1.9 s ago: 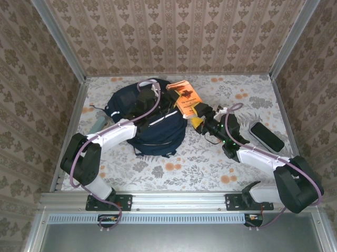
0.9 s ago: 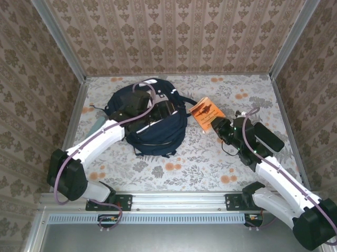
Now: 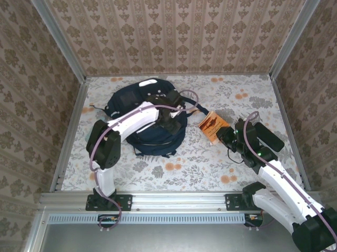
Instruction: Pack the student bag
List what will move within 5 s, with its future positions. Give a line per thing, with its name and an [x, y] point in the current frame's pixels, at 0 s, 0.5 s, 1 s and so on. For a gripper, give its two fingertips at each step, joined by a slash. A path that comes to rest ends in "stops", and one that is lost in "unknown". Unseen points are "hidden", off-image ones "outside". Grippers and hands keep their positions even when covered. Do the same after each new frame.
navy blue backpack: [148, 117] [148, 117] [149, 115] [166, 119] [170, 120] [170, 120] [170, 121] [171, 119] [172, 116] stops
orange paperback book: [215, 127] [215, 128] [219, 129] [207, 129] [197, 130] hidden [180, 123] [181, 122] hidden hidden hidden
robot's left gripper: [161, 121]/[173, 130] [162, 122]/[168, 128] [170, 118]/[170, 118] [180, 102]/[180, 102] [184, 104]/[184, 104] [184, 103]/[184, 103] [180, 99]/[180, 99] [180, 99]/[180, 99] [158, 103]/[171, 105] [146, 134]/[158, 138] [151, 138]/[157, 140]
robot's right gripper: [218, 131]/[220, 133] [219, 132]/[221, 134] [223, 133]/[225, 136] [212, 135]/[214, 137] [200, 132]/[202, 134] [178, 118]/[181, 122] [184, 121]/[190, 130] [203, 124]/[208, 130] [213, 128]/[221, 135] [198, 131]/[208, 137] [192, 131]/[202, 138]

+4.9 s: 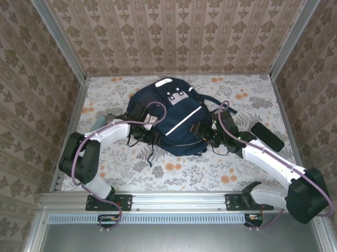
robot's left gripper: [149, 139]/[157, 141] [150, 139]/[158, 141] [150, 143]/[156, 145] [152, 142]/[156, 144] [153, 141]/[154, 141] [162, 146]/[162, 146] [172, 148]/[178, 149] [142, 137]/[153, 134] [131, 143]/[143, 135] [131, 144]/[145, 135] [139, 143]/[150, 135]
robot's right gripper: [193, 130]/[203, 137] [191, 132]/[201, 139] [188, 133]/[199, 139] [188, 134]/[198, 140] [187, 135]/[198, 141] [185, 141]/[196, 146] [189, 140]/[198, 146] [174, 143]/[185, 143] [169, 153]/[177, 152] [174, 152]/[177, 152] [174, 151]/[176, 151]

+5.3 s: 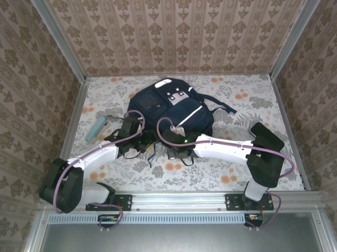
navy blue backpack: [172, 115] [172, 115] [172, 115] [172, 115] [173, 115] [173, 115] [171, 114] [167, 113] [164, 115] stops
robot's left gripper: [152, 144]/[160, 138] [158, 142]/[161, 140] [156, 141]/[157, 141] [158, 140]/[159, 140] [160, 139]/[160, 139] [160, 139]/[160, 139] [157, 138]/[157, 138] [142, 131]/[145, 130] [142, 140]/[150, 132] [147, 144]/[150, 140] [148, 144]/[148, 143]
robot's right gripper: [176, 150]/[177, 150] [177, 151]/[177, 151] [201, 146]/[201, 146] [182, 149]/[190, 147] [176, 150]/[183, 148] [181, 149]/[183, 149] [201, 144]/[203, 144] [189, 144]/[190, 144] [174, 148]/[175, 148] [167, 151]/[168, 150] [186, 143]/[187, 143]

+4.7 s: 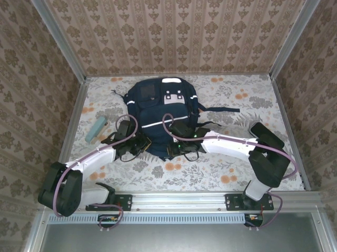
robot's left gripper: [148, 144]/[149, 143] [148, 142]/[148, 142] [139, 142]/[141, 140] [139, 138]/[149, 134] [159, 138]/[169, 147] [160, 139]/[165, 147] [161, 140]/[165, 146] [164, 142]/[164, 142] [164, 133]/[164, 133] stops
robot's right gripper: [171, 150]/[172, 150] [186, 141]/[186, 141] [181, 142]/[189, 140] [172, 142]/[184, 141] [186, 139]/[200, 141] [189, 136]/[201, 139] [188, 136]/[201, 139] [189, 138]/[199, 140] [179, 134]/[187, 135] [173, 134]/[180, 136] [170, 132]/[176, 134]

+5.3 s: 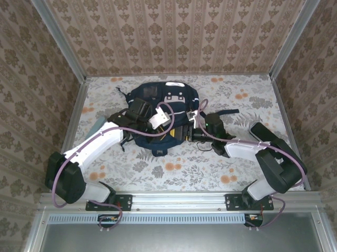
navy blue backpack: [162, 115] [162, 115] [162, 115] [162, 115] [162, 115] [162, 116] [170, 121] [178, 126] [178, 126] [177, 125] [173, 121]
robot's left gripper: [165, 134]/[165, 134] [165, 134]/[165, 134] [165, 135]/[165, 135] [165, 134]/[165, 134] [164, 135]/[164, 135] [161, 136]/[161, 136] [159, 133]/[163, 139] [163, 119]/[175, 129] [185, 131]/[193, 144] [188, 139]/[189, 143] [177, 133]/[178, 134]
robot's right gripper: [170, 133]/[176, 133] [174, 137]/[177, 137] [172, 139]/[176, 138] [179, 136]/[180, 136] [192, 135]/[192, 135] [201, 125]/[202, 125] [202, 122]/[202, 122] [209, 129]/[222, 133] [213, 125]/[228, 133] [213, 129]/[228, 137] [206, 126]/[217, 129]

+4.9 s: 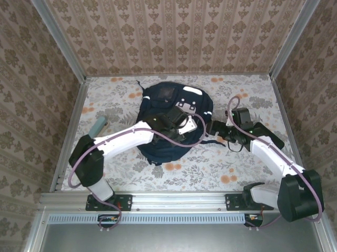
robot's left gripper: [179, 134]/[180, 135] [176, 132]/[176, 133] [175, 132]/[175, 132] [175, 131]/[175, 131] [175, 131]/[175, 131] [177, 128]/[177, 128] [178, 127]/[178, 127] [174, 127]/[174, 127] stops
robot's right gripper: [208, 128]/[221, 133] [194, 122]/[200, 122] [191, 127]/[196, 126] [190, 130]/[193, 128] [192, 131]/[193, 130] [186, 138]/[186, 137] [194, 127]/[200, 126] [191, 118]/[199, 119] [188, 122]/[192, 121] [187, 126]/[192, 124] [189, 127]/[192, 125]

